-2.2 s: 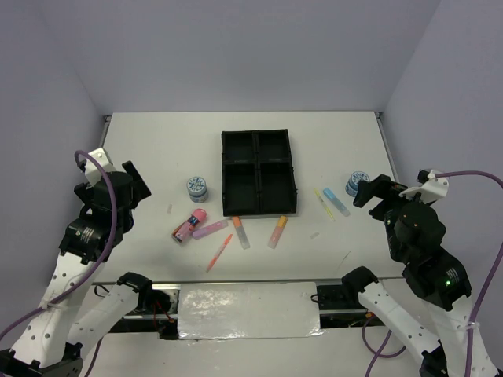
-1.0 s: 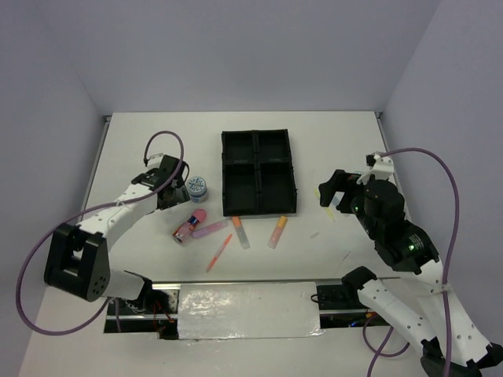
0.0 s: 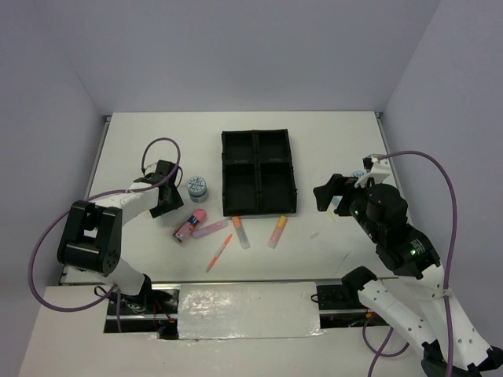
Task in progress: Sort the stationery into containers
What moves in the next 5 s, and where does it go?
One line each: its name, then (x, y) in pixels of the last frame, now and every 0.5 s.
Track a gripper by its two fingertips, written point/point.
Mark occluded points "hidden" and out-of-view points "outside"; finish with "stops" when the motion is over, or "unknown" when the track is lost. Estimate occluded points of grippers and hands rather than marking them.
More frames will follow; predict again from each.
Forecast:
thin orange pen: (219, 253) (219, 253) (219, 253) (219, 253) (219, 253) (219, 253) (223, 254) (234, 243) (244, 221) (232, 227) (230, 215)
clear pen cap: hidden hidden hidden hidden hidden hidden hidden hidden (171, 171) (209, 159) (210, 167)
robot's left gripper: (159, 214)/(175, 206) (163, 211)/(171, 207) (166, 207)/(167, 207) (154, 184)/(155, 184) (122, 179)/(123, 178) (124, 188)/(125, 188) (123, 188)/(124, 188) (124, 189)/(124, 189) (182, 167)/(182, 167) (211, 159)/(211, 159) (211, 168)/(211, 168)
robot's right gripper: (314, 187)/(342, 188) (316, 187)/(344, 188) (313, 189)/(341, 189) (260, 220)/(287, 218) (206, 229)/(233, 232) (213, 247)/(235, 248) (227, 250)/(230, 251) (223, 249)/(223, 249) (254, 210)/(254, 210) (228, 225)/(228, 225) (229, 210)/(229, 210)

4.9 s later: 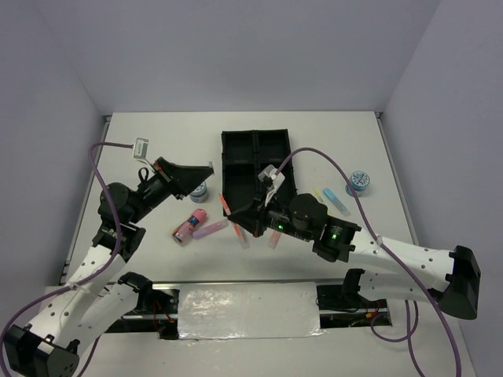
thin orange pen: (231, 218) (227, 207) (222, 205) (222, 202) (222, 200) (222, 198) (222, 198) (222, 198) (221, 196) (223, 193) (222, 190)
robot's right gripper: (229, 214)/(229, 214) (226, 203)/(226, 203) (221, 200)/(221, 200) (220, 199)/(220, 199) (221, 196)/(221, 196) (220, 193)/(220, 193) (221, 194)/(221, 194) (220, 193)/(220, 193) (219, 190)/(219, 190) (220, 187)/(220, 187) (221, 185)/(221, 185)

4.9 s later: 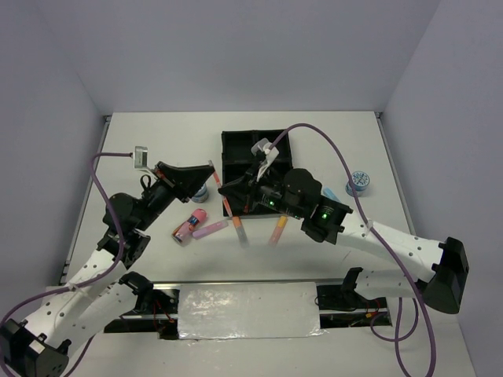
thin orange pen: (222, 192) (220, 185) (217, 182) (216, 181) (215, 179) (223, 162) (237, 165) (240, 178) (243, 188) (242, 191) (239, 193)
clear pen cap: (211, 165) (208, 160) (206, 156) (206, 156) (208, 156) (219, 139) (229, 145) (230, 159) (232, 172) hidden hidden
robot's left gripper: (214, 168)/(214, 169) (211, 164)/(212, 164) (209, 161)/(209, 161) (210, 161)/(210, 161) (212, 163)/(215, 165) (210, 168)/(226, 174) (145, 184)/(175, 177) (136, 198)/(168, 195) stops
robot's right gripper: (220, 186)/(220, 186) (218, 179)/(218, 179) (215, 175)/(215, 175) (216, 175)/(216, 175) (214, 179)/(214, 179) (222, 157)/(222, 157) (239, 160)/(239, 160) (240, 176)/(240, 176) (245, 188)/(245, 188) (241, 190)/(244, 188) (235, 187)/(239, 185)

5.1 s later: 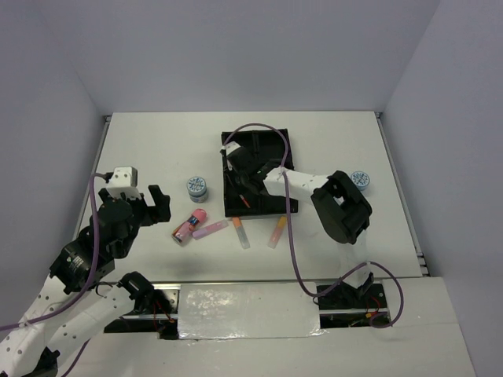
clear pen cap: (314, 235) (314, 235) (314, 235) (314, 235) hidden hidden hidden hidden hidden hidden (266, 166)
robot's left gripper: (138, 197)/(169, 195) (136, 197)/(168, 195) (137, 197)/(169, 195) (206, 201)/(233, 210) (287, 211)/(304, 227) (307, 216)/(318, 230) (303, 226)/(313, 239) (305, 227)/(316, 241) (310, 230)/(318, 240) (310, 235)/(310, 236) (263, 168)/(264, 168)
robot's right gripper: (235, 188)/(239, 185) (243, 161)/(263, 153) (302, 186)/(321, 185) (325, 178)/(346, 186) (366, 173)/(388, 185) (374, 179)/(397, 190) (369, 181)/(393, 190) (367, 180)/(390, 189) (366, 181)/(390, 189) (361, 180)/(385, 187) (329, 166)/(353, 169)

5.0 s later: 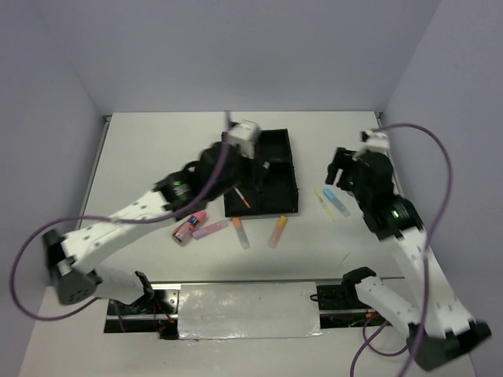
thin yellow pen: (325, 205) (325, 205) (325, 205) (324, 205) (316, 206) (290, 194) (241, 224) (236, 225) (236, 221) (235, 217) (235, 214)
clear pen cap: (266, 166) (180, 178) (172, 200) (177, 198) (181, 195) (206, 184) (234, 179) stops
robot's left gripper: (262, 168)/(264, 168) (170, 185)/(172, 185) (172, 202)/(173, 202) (176, 199)/(178, 200) (178, 198)/(180, 199) (205, 185)/(205, 186) (233, 180)/(233, 181) (233, 181)/(234, 181) (230, 179)/(231, 180) (231, 180)/(231, 181) (233, 182)/(234, 182)
robot's right gripper: (329, 166)/(353, 169) (309, 181)/(327, 178) (309, 199)/(326, 196) (309, 205)/(324, 202) (316, 206)/(316, 206) (293, 188)/(293, 188) (240, 220)/(240, 220) (234, 222)/(234, 222) (234, 218)/(234, 218) (235, 213)/(235, 213) (233, 211)/(233, 211)

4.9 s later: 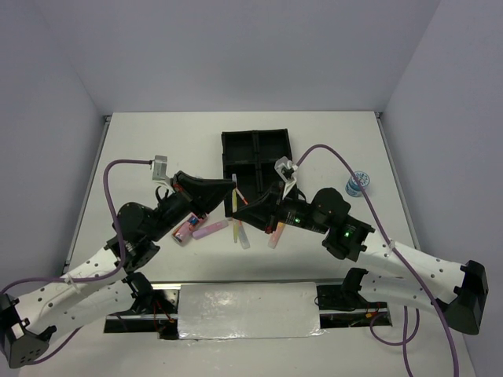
thin yellow pen: (235, 214) (235, 213) (235, 211) (234, 210) (231, 207) (228, 202) (225, 197) (222, 194) (218, 191) (218, 189) (228, 168)
clear pen cap: (234, 180) (232, 181) (233, 183) (231, 182) (227, 180) (222, 176) (217, 171) (213, 169) (211, 166) (214, 162) (222, 145)
robot's left gripper: (233, 181)/(233, 182) (231, 182)/(231, 183) (232, 184)/(232, 185) (231, 184)/(231, 185) (228, 183)/(228, 184) (223, 179)/(223, 180) (220, 176)/(220, 176) (217, 173)/(218, 174) (214, 171)/(214, 171) (216, 167)/(216, 168) (188, 164)/(209, 170)
robot's right gripper: (233, 212)/(233, 212) (234, 209)/(234, 209) (233, 208)/(233, 208) (232, 206)/(232, 206) (231, 201)/(231, 201) (228, 195)/(228, 195) (223, 191)/(223, 191) (221, 188)/(221, 188) (217, 185)/(217, 185) (216, 184)/(216, 184) (227, 164)/(227, 164)

